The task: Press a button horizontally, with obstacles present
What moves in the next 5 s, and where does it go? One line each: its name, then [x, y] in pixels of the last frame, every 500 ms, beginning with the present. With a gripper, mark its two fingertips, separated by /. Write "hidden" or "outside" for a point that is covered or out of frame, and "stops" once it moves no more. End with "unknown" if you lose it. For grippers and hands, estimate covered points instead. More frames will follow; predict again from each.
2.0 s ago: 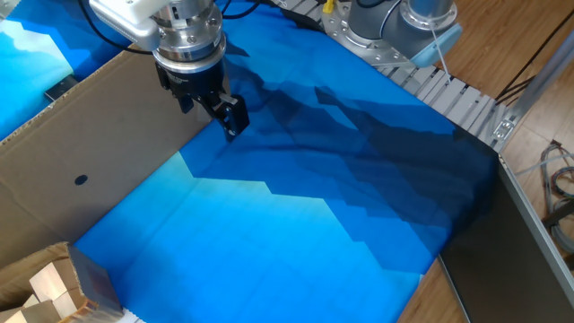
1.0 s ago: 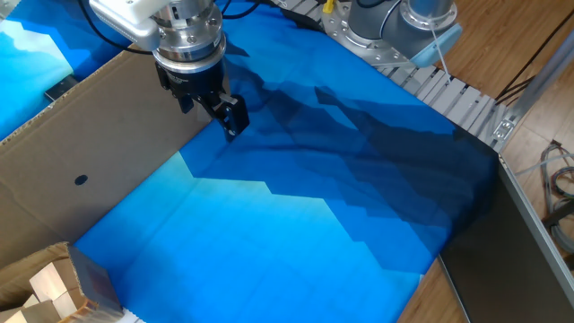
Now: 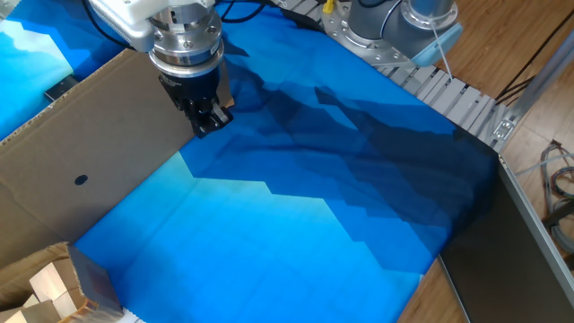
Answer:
gripper: [203, 130]/[202, 130] [201, 131]/[200, 131] [201, 131]/[201, 130] [211, 126]/[211, 126] [219, 114]/[218, 113] [233, 98]/[232, 97] [238, 89]/[238, 89] [243, 90]/[242, 89] [240, 88]/[240, 88] [243, 91]/[243, 90] [223, 89]/[222, 88]

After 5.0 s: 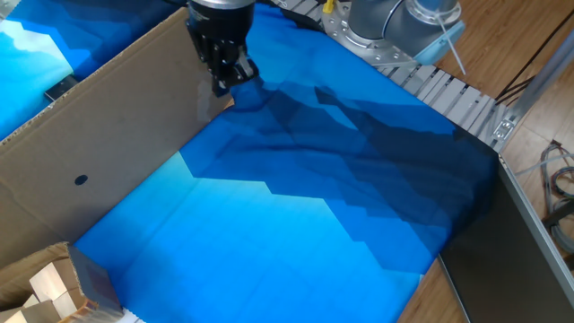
gripper: [223, 89]/[222, 88] [204, 69]/[203, 69] [163, 33]/[162, 32] [142, 24]/[142, 23] [141, 25]/[140, 24] [128, 20]/[128, 20] [108, 18]/[107, 18] [91, 41]/[91, 41] [83, 69]/[83, 68] [81, 91]/[81, 91] [83, 99]/[83, 99]

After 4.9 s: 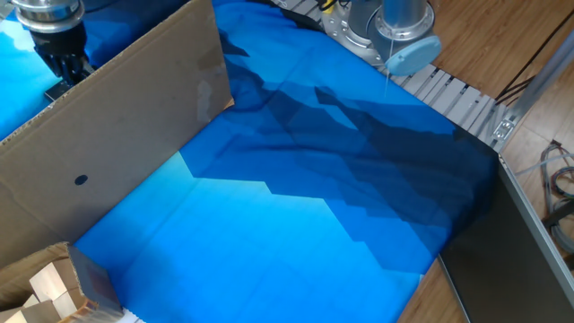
gripper: [82, 98]/[81, 97] [91, 96]/[90, 96] [95, 96]/[94, 95] [92, 106]/[91, 106] [86, 115]/[86, 115] [86, 119]/[86, 118] [90, 124]/[90, 124] [94, 126]/[94, 126] [95, 126]/[95, 126] stops

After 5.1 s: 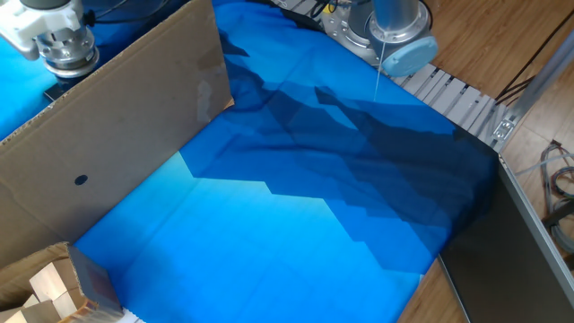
gripper: [97, 121]/[96, 121] [91, 118]/[91, 118] [85, 115]/[85, 114] [98, 125]/[97, 124] [107, 121]/[106, 120] [95, 100]/[95, 100] [89, 94]/[89, 94] [79, 111]/[79, 110] [69, 119]/[69, 119] [70, 94]/[69, 94] [74, 77]/[74, 77]

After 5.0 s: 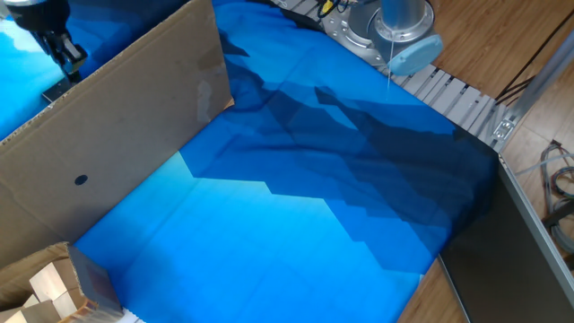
gripper: [74, 78]/[74, 77] [68, 93]/[67, 93] [62, 96]/[62, 96] [62, 65]/[61, 65] [78, 65]/[77, 65] [107, 95]/[107, 95] [121, 108]/[120, 108] [129, 110]/[129, 109] [138, 115]/[137, 114] [159, 122]/[159, 121] [163, 139]/[163, 138]

